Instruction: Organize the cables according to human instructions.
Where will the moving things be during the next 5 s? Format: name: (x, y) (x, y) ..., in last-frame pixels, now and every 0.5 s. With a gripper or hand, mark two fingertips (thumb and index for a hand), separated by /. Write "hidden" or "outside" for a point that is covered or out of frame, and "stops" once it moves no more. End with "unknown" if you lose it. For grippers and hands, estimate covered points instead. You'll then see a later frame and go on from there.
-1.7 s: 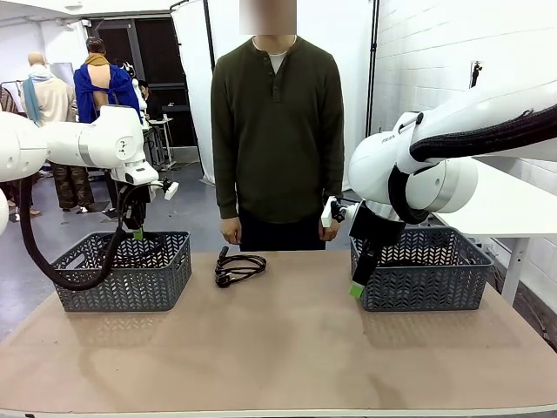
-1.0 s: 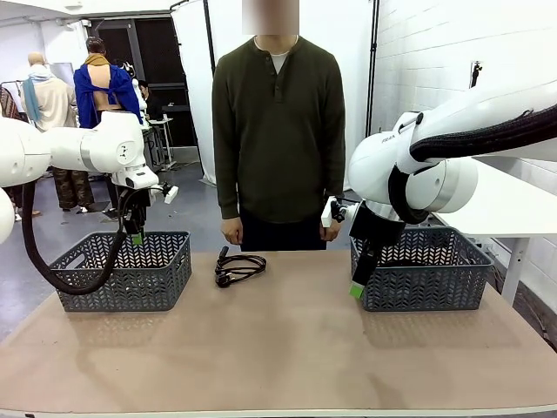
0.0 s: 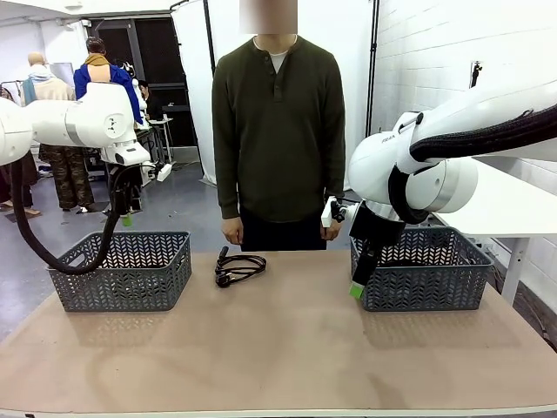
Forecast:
hand on the left: (240, 242)/(236, 243) (241, 243)/(236, 244) (241, 243)/(237, 244) (241, 243)/(237, 244) (240, 243)/(236, 244) (238, 242)/(234, 243) (238, 242)/(234, 243) (238, 242)/(233, 243) (238, 243)/(233, 243) (238, 243)/(233, 244) (212, 236)/(207, 236)
robot's left gripper: (128, 224)/(137, 210) (128, 225)/(138, 211) (130, 222)/(139, 208) (122, 214)/(130, 201) (113, 223)/(125, 209) (116, 235)/(128, 220) (113, 232)/(125, 217) (116, 236)/(121, 221) (122, 265)/(125, 244) (142, 287)/(143, 262) (143, 288)/(144, 263)

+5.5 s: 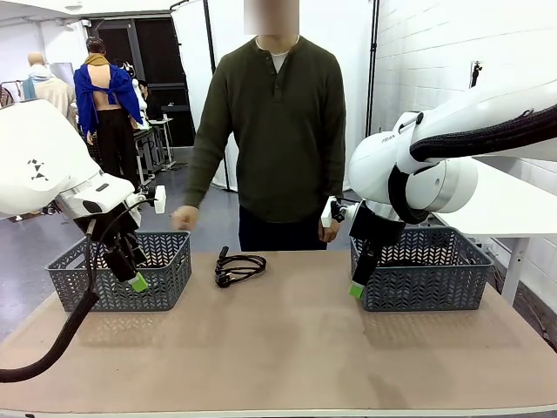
hand on the left: (181, 227)/(175, 226) (160, 226)/(144, 231) stops
hand on the right: (320, 239)/(325, 241) (329, 238)/(333, 240) (351, 235)/(355, 238) (345, 236)/(350, 238) (333, 237)/(337, 239) (318, 237)/(322, 239) (317, 237)/(321, 239) (321, 238)/(325, 240) stops
robot's left gripper: (143, 288)/(144, 263) (143, 288)/(144, 263) (143, 288)/(144, 263) (142, 288)/(144, 263) (144, 288)/(144, 263) (171, 283)/(163, 261) (195, 273)/(178, 256) (203, 269)/(183, 255) (204, 271)/(185, 256) (205, 270)/(184, 257) (212, 253)/(185, 247)

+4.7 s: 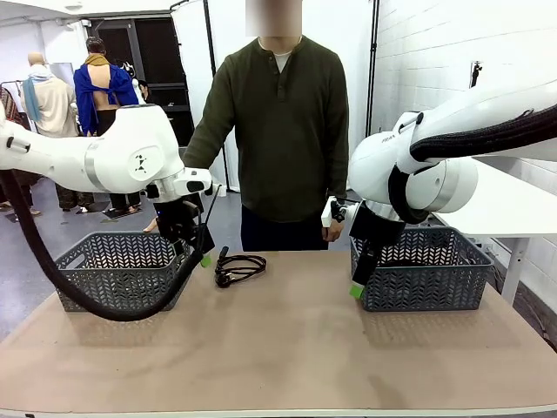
robot's left gripper: (206, 266)/(183, 255) (221, 243)/(193, 240) (238, 233)/(209, 231) (228, 237)/(198, 234) (229, 237)/(199, 234) (229, 237)/(199, 234) (229, 241)/(198, 239) (234, 251)/(203, 251) (236, 257)/(206, 258) (236, 260)/(206, 261) (237, 266)/(208, 268)

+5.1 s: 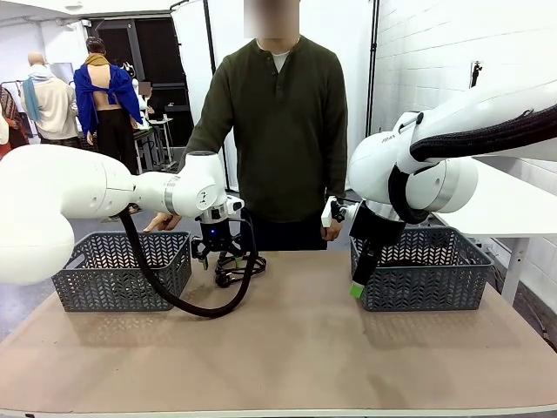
black coiled power cable: (239, 268) (239, 268) (239, 268) (241, 269) (242, 270) (244, 270) (248, 269) (247, 265) (231, 251) (202, 229) (184, 217)
hand on the left: (160, 226)/(144, 231) (159, 226)/(144, 231) (159, 226)/(143, 231) (159, 226)/(143, 231) (159, 226)/(143, 231) (159, 226)/(143, 231) (160, 226)/(144, 231) (172, 226)/(161, 229) (212, 232)/(207, 234) (236, 238)/(231, 240) (235, 239)/(231, 241)
robot's left gripper: (237, 267)/(208, 268) (239, 269)/(209, 271) (239, 271)/(210, 273) (236, 272)/(215, 273) (228, 273)/(220, 273) (225, 273)/(222, 273) (231, 268)/(228, 268) (232, 252)/(230, 252) (225, 234)/(223, 234) (193, 209)/(192, 209) (165, 192)/(164, 192)

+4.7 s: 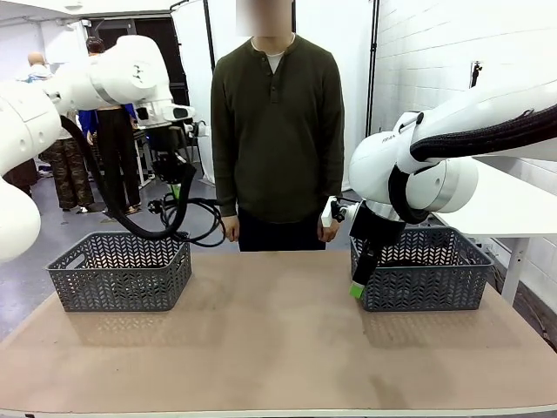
black coiled power cable: (188, 219) (181, 216) (179, 216) (172, 217) (151, 218) (138, 223) (133, 230) (131, 240) (130, 249) (129, 267) (129, 271)
robot's left gripper: (181, 198)/(179, 198) (168, 194)/(166, 194) (171, 194)/(169, 194) (163, 195)/(162, 194) (141, 194)/(140, 193) (130, 199)/(129, 199) (126, 207)/(124, 207) (123, 219)/(121, 218) (121, 233)/(120, 232) (120, 238)/(116, 236) (122, 234)/(109, 231)

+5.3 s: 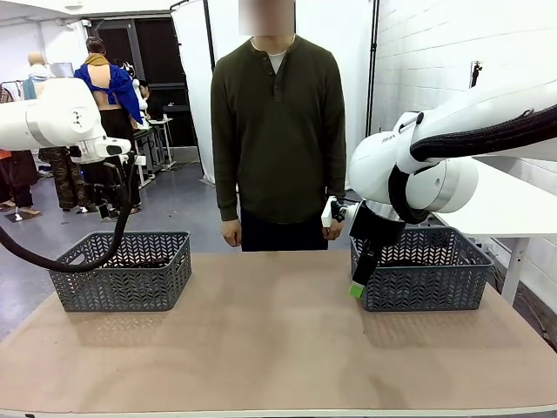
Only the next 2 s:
hand on the left: (239, 244)/(235, 246) (244, 243)/(239, 245) (249, 243)/(244, 245) (253, 242)/(248, 243) (256, 240)/(252, 242)
hand on the right: (324, 237)/(328, 239) (329, 239)/(333, 242) (333, 242)/(339, 244) (338, 242)/(343, 244) (342, 241)/(346, 244)
robot's left gripper: (125, 222)/(107, 217) (128, 216)/(107, 211) (128, 216)/(107, 211) (142, 203)/(121, 201) (146, 206)/(123, 203)

